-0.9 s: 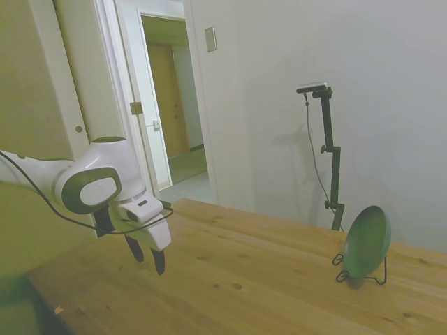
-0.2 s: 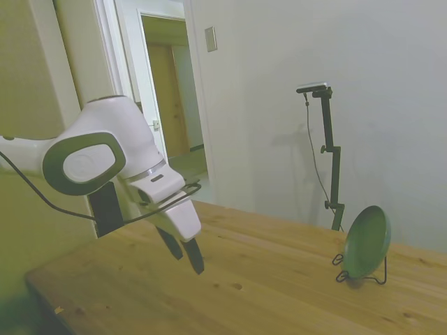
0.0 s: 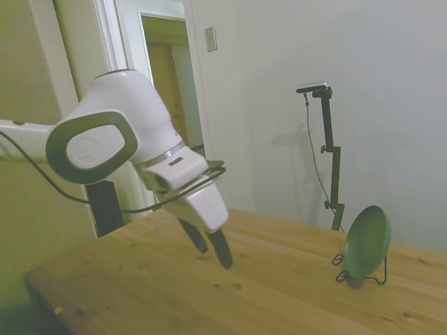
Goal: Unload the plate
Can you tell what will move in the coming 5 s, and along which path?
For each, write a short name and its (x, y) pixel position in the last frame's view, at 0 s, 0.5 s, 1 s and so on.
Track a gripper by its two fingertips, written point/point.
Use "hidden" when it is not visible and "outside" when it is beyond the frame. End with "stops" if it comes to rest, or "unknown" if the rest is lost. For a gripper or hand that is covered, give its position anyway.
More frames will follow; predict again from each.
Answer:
green plate: (367, 242) (367, 242) (367, 242) (367, 242) (367, 242) (367, 242) (367, 242) (366, 242) (364, 240) (355, 228) (323, 200)
black wire plate stand: (362, 262) (362, 262) (362, 262) (362, 262) (362, 262) (362, 262) (362, 262) (362, 262) (359, 260) (352, 256) (351, 258)
gripper: (228, 265)/(206, 251) (322, 230)/(288, 220) (319, 226)/(287, 217) (372, 225)/(336, 222) (415, 221)/(376, 219) (418, 227)/(381, 222) (406, 227)/(370, 221) (401, 229)/(372, 223) (393, 229)/(380, 227) (388, 223)/(388, 223) (351, 185)/(351, 185)

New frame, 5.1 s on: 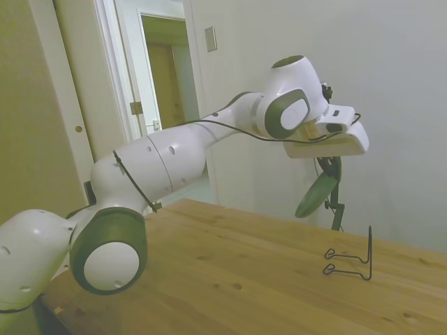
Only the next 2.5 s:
green plate: (317, 194) (270, 193) (274, 221) (273, 231) (273, 241) (272, 252)
gripper: (340, 180)/(340, 180) (294, 181)/(294, 181) (299, 221)/(299, 221) (299, 247)/(299, 247) (301, 251)/(301, 251) (306, 241)/(297, 237)

